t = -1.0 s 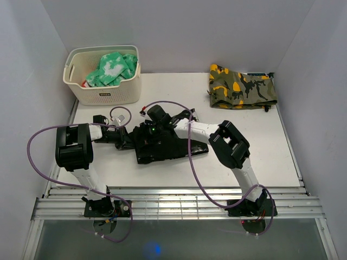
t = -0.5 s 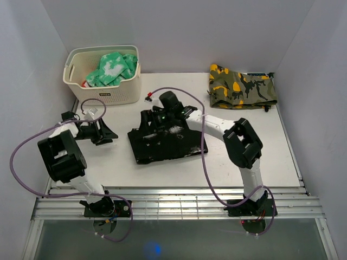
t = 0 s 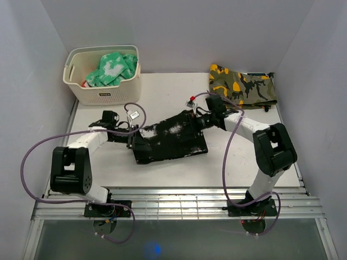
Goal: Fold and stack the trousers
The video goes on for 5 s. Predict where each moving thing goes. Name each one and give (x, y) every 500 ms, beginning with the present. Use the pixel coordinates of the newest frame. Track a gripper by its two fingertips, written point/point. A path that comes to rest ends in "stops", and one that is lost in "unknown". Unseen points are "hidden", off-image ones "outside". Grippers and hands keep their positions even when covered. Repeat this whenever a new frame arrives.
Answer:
black and white tie-dye trousers: (170, 139) (171, 136) (171, 133) (171, 133) (171, 132) (171, 132) (171, 132) (171, 132) (173, 131) (184, 117) (205, 93)
robot's left gripper: (150, 149)/(152, 148) (148, 147)/(150, 145) (144, 133)/(146, 131) (147, 155)/(149, 151) (147, 125)/(148, 123) (148, 128)/(150, 125) (130, 128)/(140, 125) (134, 142)/(144, 136) (147, 136)/(147, 136) (157, 125)/(158, 125) (183, 95)/(184, 95)
robot's right gripper: (177, 140)/(181, 139) (185, 149)/(189, 153) (183, 133)/(188, 134) (182, 141)/(187, 145) (180, 120)/(184, 122) (182, 119)/(187, 121) (202, 114)/(213, 115) (200, 139)/(210, 143) (199, 140)/(199, 140) (210, 117)/(211, 117) (237, 85)/(237, 85)

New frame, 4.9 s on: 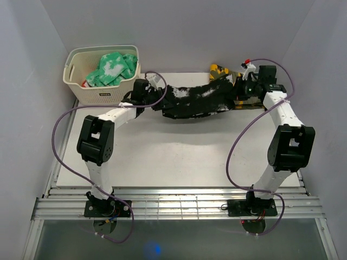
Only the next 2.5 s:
black and white tie-dye trousers: (199, 99) (227, 78) (244, 81) (244, 86) stops
robot's left gripper: (172, 107)/(173, 106) (203, 84)/(204, 84) (219, 92)/(220, 93) (203, 89)/(214, 94) (166, 66)/(179, 67) (123, 126)/(137, 125)
robot's right gripper: (226, 96)/(227, 96) (255, 76)/(256, 76) (272, 84)/(272, 84) (272, 94)/(273, 94) (266, 91)/(281, 91) (253, 94)/(268, 88)

